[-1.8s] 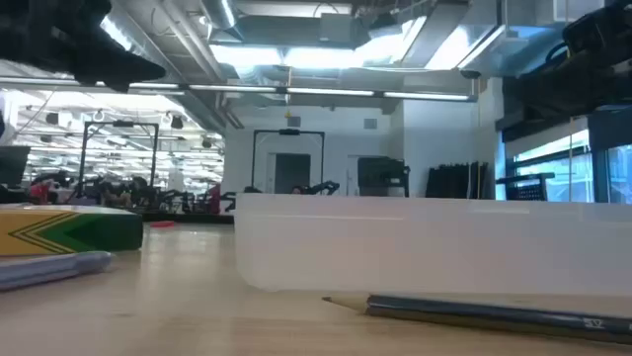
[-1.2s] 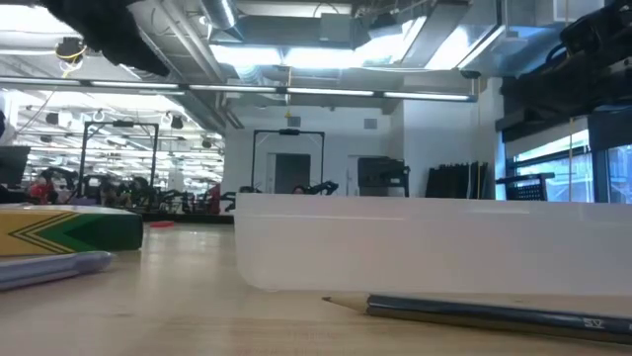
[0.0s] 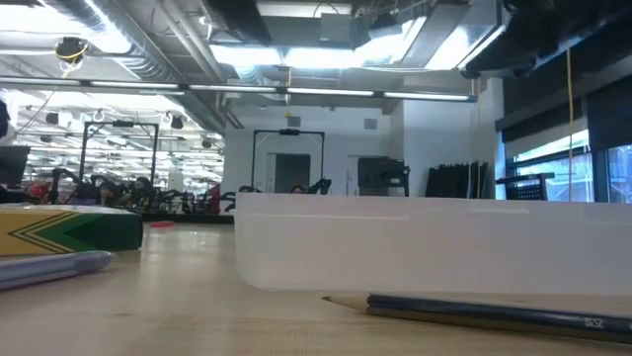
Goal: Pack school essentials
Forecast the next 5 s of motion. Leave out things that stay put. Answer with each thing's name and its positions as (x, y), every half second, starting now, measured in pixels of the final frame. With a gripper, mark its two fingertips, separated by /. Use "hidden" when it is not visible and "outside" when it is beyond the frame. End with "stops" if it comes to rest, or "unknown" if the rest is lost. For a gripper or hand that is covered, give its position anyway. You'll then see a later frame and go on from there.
robot's left gripper: (270, 45)/(270, 45) (297, 82)/(297, 81) (305, 89)/(306, 87) (337, 124)/(337, 123) (355, 176)/(355, 179) (358, 201)/(358, 204) (364, 216)/(365, 220) (360, 224)/(362, 228) (357, 227)/(359, 232) (359, 229)/(360, 233) (358, 234)/(359, 238)
robot's right gripper: (466, 64)/(466, 64) (465, 47)/(465, 47) (465, 47)/(465, 47) (465, 51)/(465, 51) stops

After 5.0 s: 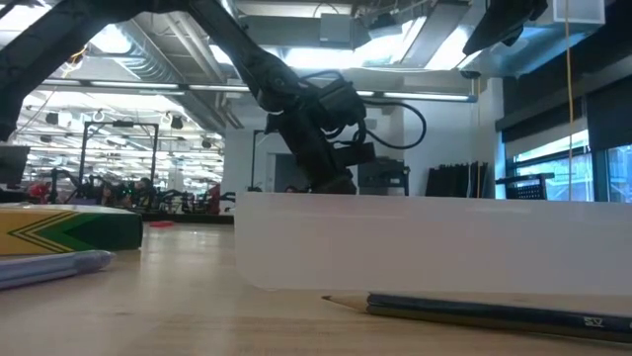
green-handled scissors: hidden hidden hidden hidden hidden hidden hidden hidden (331, 168) (333, 144) (362, 82)
robot's left gripper: (358, 234)/(359, 238) (357, 235)/(358, 238) (356, 234)/(357, 238) (354, 240)/(356, 243) (358, 242)/(358, 242) (359, 235)/(359, 235) (354, 231)/(354, 231) (359, 230)/(359, 230) (359, 184)/(360, 184) (373, 128)/(373, 128) (410, 52)/(410, 52)
robot's right gripper: (465, 51)/(465, 52) (465, 52)/(465, 52) (465, 51)/(465, 52) (465, 51)/(465, 52) (465, 51)/(465, 52) (465, 51)/(465, 52) (465, 51)/(465, 52) (465, 51)/(465, 52) (469, 52)/(469, 53) (472, 50)/(472, 50) (480, 44)/(479, 44)

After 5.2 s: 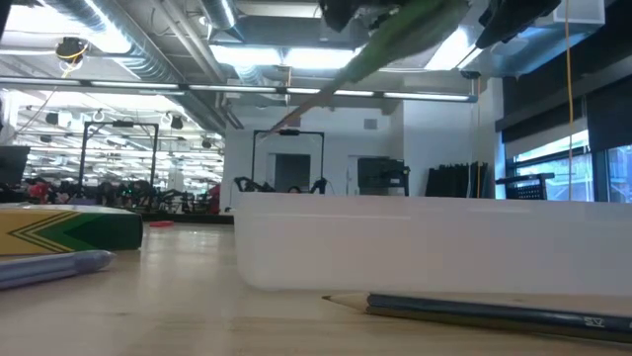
translucent white plastic box: (439, 245) (439, 245) (431, 244) (423, 243) (409, 242) (399, 240) stops
green-handled scissors: (380, 51) (439, 72) (438, 123) (436, 173) (433, 193) (430, 210) hidden hidden hidden hidden hidden
robot's left gripper: outside outside (558, 34)/(559, 32) (551, 128)/(552, 127) (536, 149)/(538, 148) (523, 190)/(525, 189) (517, 193)/(528, 189) (509, 151)/(523, 144) (373, 50)/(376, 41) (283, 66)/(285, 63) (277, 70)/(278, 68)
robot's right gripper: (480, 44)/(479, 44) (479, 44)/(479, 45) (479, 44)/(479, 45) (525, 4)/(525, 5) outside outside outside outside (504, 7)/(504, 7) (521, 77)/(522, 78) (500, 107)/(511, 112)

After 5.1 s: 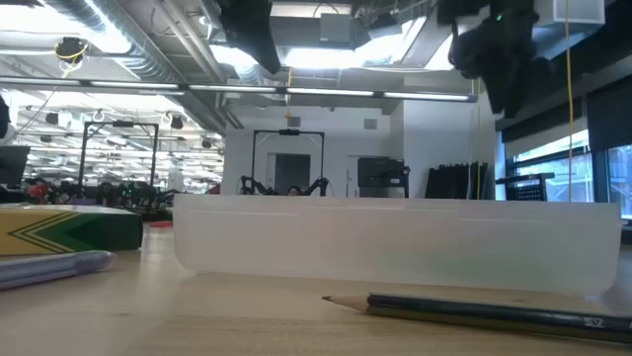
dark pencil with pink eraser cap: hidden hidden hidden hidden hidden hidden hidden hidden hidden (400, 109) (377, 129)
robot's left gripper: (275, 70)/(277, 68) (266, 74)/(267, 72) (267, 73)/(267, 71) (267, 73)/(268, 70) (267, 73)/(268, 70) (267, 73)/(268, 70) (267, 73)/(268, 70) (267, 73)/(268, 70) (263, 69)/(264, 66) (246, 30)/(245, 24) outside
robot's right gripper: (496, 116)/(509, 120) (489, 157)/(503, 158) (503, 201)/(517, 200) (506, 227)/(521, 225) (511, 236)/(524, 235) (519, 243)/(528, 242) (522, 243)/(524, 242) (507, 223)/(509, 222) (464, 173)/(466, 173) (425, 110)/(425, 113) (462, 152)/(459, 156)

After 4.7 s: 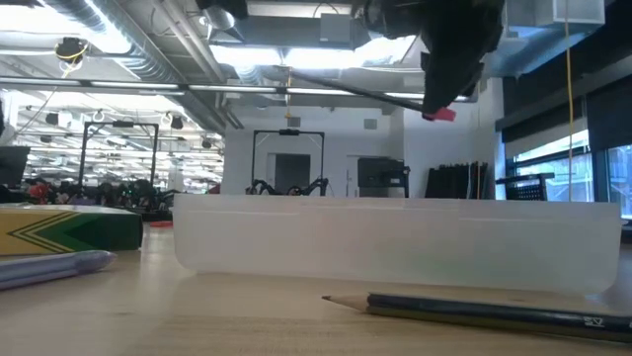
dark pencil with pink eraser cap: (367, 93) (383, 153) hidden hidden hidden hidden hidden hidden hidden hidden hidden
robot's left gripper: (244, 15)/(242, 7) outside outside outside outside outside outside outside outside outside outside
robot's right gripper: (429, 114)/(428, 118) (474, 186)/(470, 190) (474, 246)/(471, 246) (470, 245)/(463, 246) (465, 178)/(457, 186) (576, 34)/(548, 57) outside outside outside outside outside

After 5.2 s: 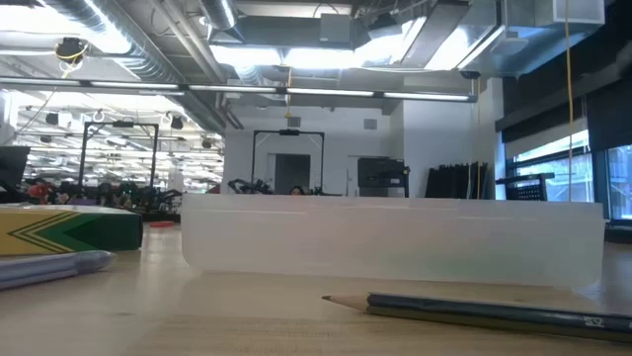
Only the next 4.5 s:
dark pencil with orange eraser cap: (496, 315) (496, 315) (496, 315) (500, 315) (503, 309) (505, 302) (503, 294) (492, 277) (456, 236) (402, 175)
robot's right gripper: outside outside outside outside outside outside outside outside outside (597, 150)/(582, 155)

